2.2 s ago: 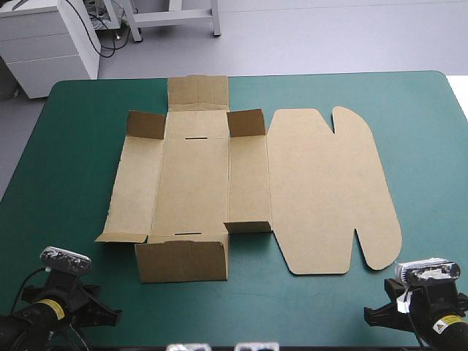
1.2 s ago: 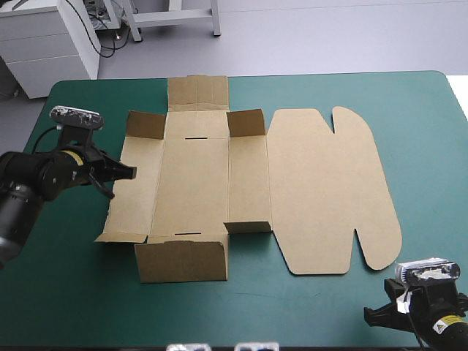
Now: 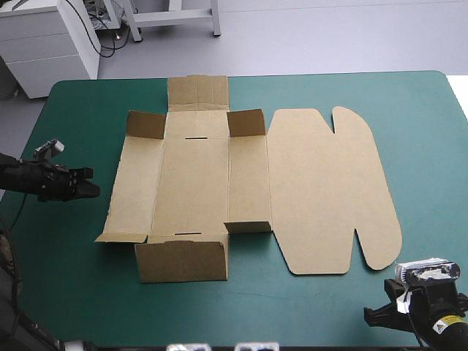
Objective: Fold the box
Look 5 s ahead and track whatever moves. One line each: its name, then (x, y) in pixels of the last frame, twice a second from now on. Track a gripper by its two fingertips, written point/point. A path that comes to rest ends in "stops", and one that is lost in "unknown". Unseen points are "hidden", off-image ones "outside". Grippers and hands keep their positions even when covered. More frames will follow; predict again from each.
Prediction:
brown cardboard box: (251, 186) (251, 186) (251, 186) (251, 185) (251, 189) (255, 189) (263, 184) (265, 181) stops
left gripper: (99, 189)/(99, 194) (116, 187)/(115, 193) (128, 187)/(125, 198) (141, 189)/(139, 197) (148, 190)/(147, 194) (169, 160)/(168, 164) (204, 109)/(204, 113) (222, 92)/(222, 96) (230, 95)/(230, 99) (238, 98)/(238, 101) (238, 98)/(238, 102)
right gripper: (399, 311)/(403, 310) (399, 311)/(403, 310) (399, 311)/(403, 310) (399, 311)/(403, 310) (399, 311)/(403, 310) (399, 311)/(403, 310) (399, 311)/(403, 310) (400, 288)/(405, 288) (403, 253)/(407, 252) (406, 217)/(410, 217) (395, 131)/(399, 131)

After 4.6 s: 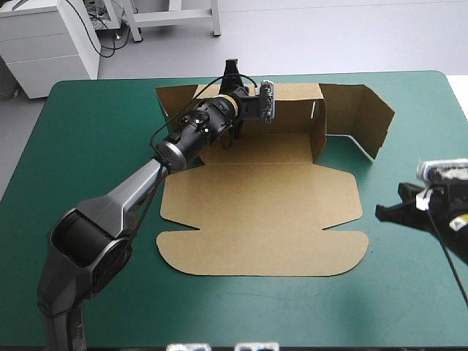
right gripper: (406, 214)/(410, 214) (394, 121)/(398, 121) (361, 91)/(365, 91) (342, 93)/(346, 93) (339, 95)/(344, 95) (338, 93)/(343, 93) (340, 94)/(345, 94) (341, 99)/(346, 99) (344, 102)/(348, 102) (338, 111)/(343, 111) (335, 117)/(340, 117)

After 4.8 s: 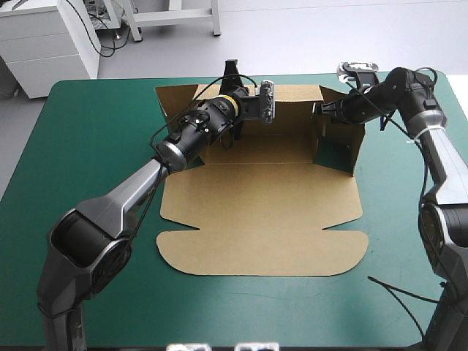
brown cardboard box: (260, 180) (258, 181) (257, 183) (255, 187) (252, 197) (250, 214) (249, 233) (257, 238) (266, 239) (274, 240) (278, 241)
left gripper: (238, 99)/(238, 102) (237, 100)/(237, 104) (235, 101)/(235, 105) (233, 107)/(233, 111) (231, 121)/(231, 125) (230, 123)/(230, 127) (230, 122)/(230, 126) (241, 128)/(241, 131) (249, 133)/(249, 137) (253, 138)/(253, 142) (254, 140)/(254, 144)
right gripper: (331, 120)/(336, 121) (340, 113)/(344, 113) (349, 106)/(353, 106) (357, 100)/(361, 100) (364, 97)/(368, 97) (365, 95)/(370, 95) (366, 93)/(370, 93) (365, 96)/(369, 96) (364, 100)/(368, 100) (362, 103)/(367, 103) (355, 108)/(359, 109)

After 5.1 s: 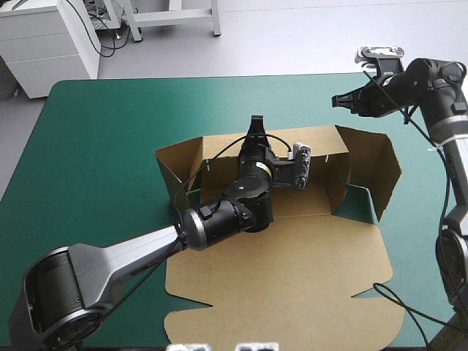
brown cardboard box: (278, 241) (277, 241) (273, 243) (272, 244) (271, 244) (276, 242) (283, 239) (289, 237) (290, 236) (288, 234) (287, 231)
left gripper: (254, 140)/(254, 144) (254, 140)/(254, 144) (254, 140)/(254, 144) (254, 140)/(254, 144) (254, 140)/(254, 144) (254, 140)/(254, 144) (252, 140)/(253, 144) (254, 140)/(255, 149) (264, 142)/(263, 167) (279, 151)/(275, 191) (249, 129)/(254, 169)
right gripper: (351, 110)/(355, 111) (352, 129)/(357, 129) (350, 149)/(354, 149) (345, 164)/(349, 165) (340, 179)/(343, 181) (333, 177)/(339, 176) (325, 166)/(336, 161) (319, 159)/(334, 150) (322, 159)/(335, 152) (326, 156)/(333, 154) (325, 152)/(330, 150)

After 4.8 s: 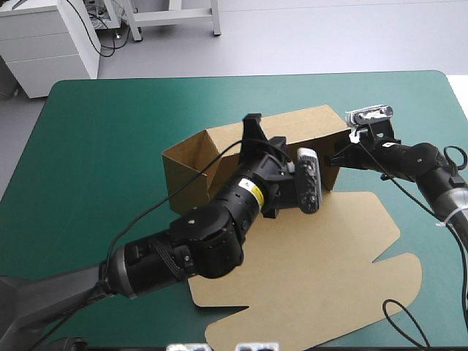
brown cardboard box: (287, 233) (287, 227) (270, 225) (255, 234) (263, 248) (263, 247) (259, 244) (258, 243) (269, 246) (257, 212) (240, 187)
left gripper: (279, 140)/(276, 186) (183, 104)/(206, 133) (111, 111)/(124, 125) (55, 122)/(59, 124) (63, 137)/(67, 138) (65, 140)/(69, 142) (67, 143)/(72, 145) (69, 146)/(74, 147) (77, 147)/(81, 150) (104, 132)/(105, 136) (137, 116)/(137, 120)
right gripper: (327, 156)/(332, 154) (322, 143)/(327, 141) (321, 136)/(326, 135) (317, 140)/(323, 140) (315, 152)/(320, 152) (312, 152)/(317, 151) (319, 126)/(337, 126) (314, 152)/(328, 153) (313, 164)/(320, 163) (317, 136)/(322, 136) (311, 114)/(316, 114)

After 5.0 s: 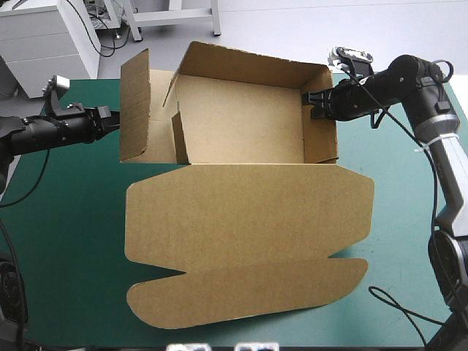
brown cardboard box: (241, 187) (235, 178) (232, 187) (231, 192) (229, 198) (227, 203) (221, 203) (219, 212) (228, 232) (240, 248) (241, 248)
left gripper: (137, 116)/(137, 121) (149, 107)/(149, 112) (161, 103)/(161, 107) (164, 112)/(164, 117) (166, 121)/(166, 126) (168, 130)/(168, 135) (158, 131)/(160, 134) (152, 139)/(158, 140) (159, 156)/(169, 157) (175, 171)/(182, 171) (171, 153)/(183, 155)
right gripper: (311, 114)/(316, 114) (304, 103)/(309, 103) (292, 100)/(297, 100) (287, 104)/(292, 104) (282, 108)/(288, 108) (278, 112)/(283, 112) (274, 117)/(279, 116) (274, 128)/(279, 127) (281, 149)/(287, 148) (285, 167)/(291, 166) (283, 147)/(299, 145)

